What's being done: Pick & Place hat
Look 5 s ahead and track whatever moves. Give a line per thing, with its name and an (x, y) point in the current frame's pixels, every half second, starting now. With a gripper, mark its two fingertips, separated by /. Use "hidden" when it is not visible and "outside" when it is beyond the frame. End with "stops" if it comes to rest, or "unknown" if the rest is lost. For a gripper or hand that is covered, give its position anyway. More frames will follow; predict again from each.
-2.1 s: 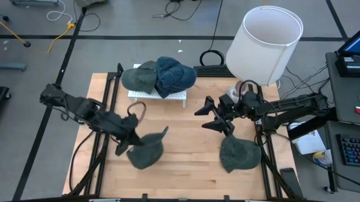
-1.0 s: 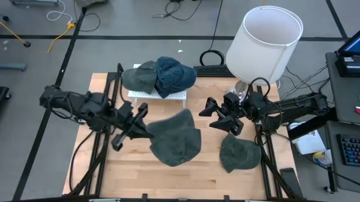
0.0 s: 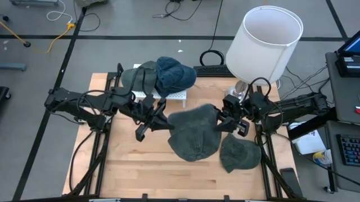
dark green baseball cap: (194, 133) (196, 128) (195, 117) (187, 105) (185, 99) (186, 97) (186, 97) (186, 96) (186, 95) (184, 93) (177, 92)
robot's left gripper: (175, 127)/(174, 127) (174, 123)/(174, 124) (160, 112)/(160, 114) (153, 105)/(153, 107) (159, 110)/(159, 117) (171, 109)/(172, 122) (175, 108)/(176, 119) (180, 108)/(181, 118) (181, 112)/(181, 117) (178, 106)/(178, 107) (164, 90)/(165, 91)
robot's right gripper: (214, 130)/(207, 126) (210, 122)/(210, 122) (207, 112)/(207, 112) (194, 99)/(194, 99) (193, 93)/(193, 94) stops

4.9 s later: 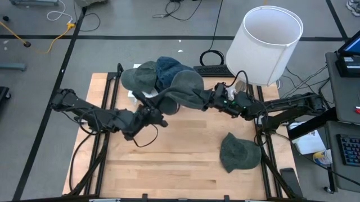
dark green baseball cap: (180, 92) (166, 90) (155, 80) (151, 79) (147, 77) (141, 69) (132, 54) (133, 45) (139, 51) (138, 57) (137, 63)
robot's left gripper: (167, 92)/(167, 93) (156, 77)/(157, 78) (147, 64)/(147, 65) (144, 55)/(145, 56) (139, 71)/(140, 71) (133, 51)/(134, 51) (116, 32)/(117, 33) (118, 26)/(119, 26) (127, 26)/(128, 26) (123, 38)/(124, 38) (120, 47)/(121, 47)
robot's right gripper: (193, 90)/(193, 91) (193, 96)/(190, 98) (195, 100)/(189, 103) (199, 97)/(191, 101) (199, 98)/(191, 104) (200, 98)/(191, 105) stops

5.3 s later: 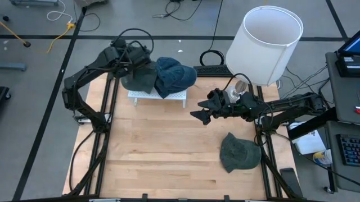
dark green baseball cap: (137, 66) (138, 71) (138, 74) stops
robot's left gripper: (123, 50)/(123, 50) (138, 64)/(139, 63) (147, 71)/(148, 71) (146, 73)/(153, 72) (150, 80)/(160, 79) (159, 111)/(164, 118) (155, 132)/(157, 142) (151, 141)/(152, 152) (149, 145)/(149, 156) stops
robot's right gripper: (198, 104)/(191, 113) (199, 108)/(192, 118) (199, 109)/(192, 119) (201, 109)/(193, 118) (201, 108)/(193, 118) (195, 125)/(190, 125) (195, 143)/(199, 137) (214, 154)/(221, 145) (233, 152)/(243, 145) (239, 150)/(252, 147) (238, 150)/(250, 149)

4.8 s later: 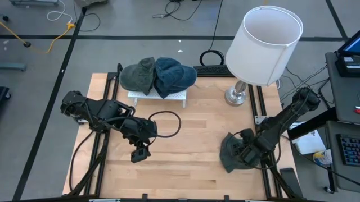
dark green baseball cap: (240, 153) (239, 158) (238, 163) (237, 167) (236, 165) (213, 168) (179, 144) (173, 138) (168, 141) (159, 150) (151, 163)
robot's left gripper: (150, 144)/(150, 156) (150, 144)/(150, 156) (150, 144)/(150, 156) (149, 145)/(149, 156) (150, 144)/(152, 152) (161, 139)/(161, 147) (165, 136)/(165, 143) (167, 127)/(168, 133) (169, 132)/(169, 134) (157, 145)/(157, 145) (129, 153)/(129, 153)
robot's right gripper: (239, 149)/(251, 147) (242, 151)/(249, 150) (245, 154)/(246, 154) (243, 159)/(243, 159) (240, 156)/(240, 156) (218, 161)/(218, 161) (191, 141)/(191, 141) (182, 133)/(182, 133) (181, 140)/(181, 138) (187, 162)/(188, 151) (183, 171)/(182, 157)

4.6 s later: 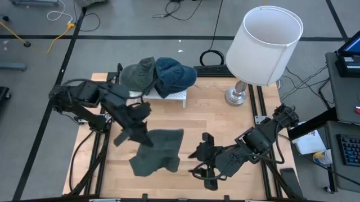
dark green baseball cap: (157, 152) (149, 165) (154, 172) (160, 177) (163, 175) (161, 160) (158, 145) (157, 130) (156, 117) (157, 115) (160, 110)
robot's left gripper: (153, 146)/(153, 146) (127, 155)/(127, 155) (134, 166)/(134, 166) (140, 167)/(139, 167) (143, 160)/(140, 164) (144, 138)/(142, 144) (141, 148)/(137, 154) (139, 132)/(136, 142) (144, 126)/(140, 141) (147, 126)/(146, 135) (147, 120)/(147, 121)
robot's right gripper: (189, 169)/(189, 157) (179, 172)/(178, 158) (178, 180)/(174, 167) (177, 176)/(174, 169) (179, 174)/(179, 174) (187, 148)/(187, 148) (167, 137)/(167, 137) (169, 126)/(169, 126) (169, 113)/(169, 113) (168, 111)/(168, 111) (169, 114)/(168, 115)

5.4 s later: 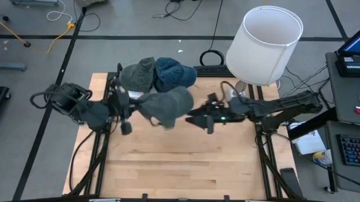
dark green baseball cap: (166, 107) (148, 83) (136, 68) (130, 54) (129, 56) (129, 54) (124, 50) (127, 56) (133, 63) (137, 69) (138, 73)
robot's left gripper: (146, 104)/(146, 105) (143, 71)/(144, 72) (132, 47)/(133, 48) (118, 36)/(119, 36) (121, 43)/(123, 43) (123, 46)/(124, 46) (124, 49)/(125, 48) (122, 49)/(123, 49) (132, 64)/(133, 64) (138, 69)/(139, 69) (144, 73)/(145, 73)
robot's right gripper: (183, 119)/(184, 114) (201, 129)/(200, 119) (212, 138)/(208, 125) (212, 140)/(209, 127) (212, 140)/(209, 127) (211, 143)/(208, 130) (209, 145)/(208, 134) stops

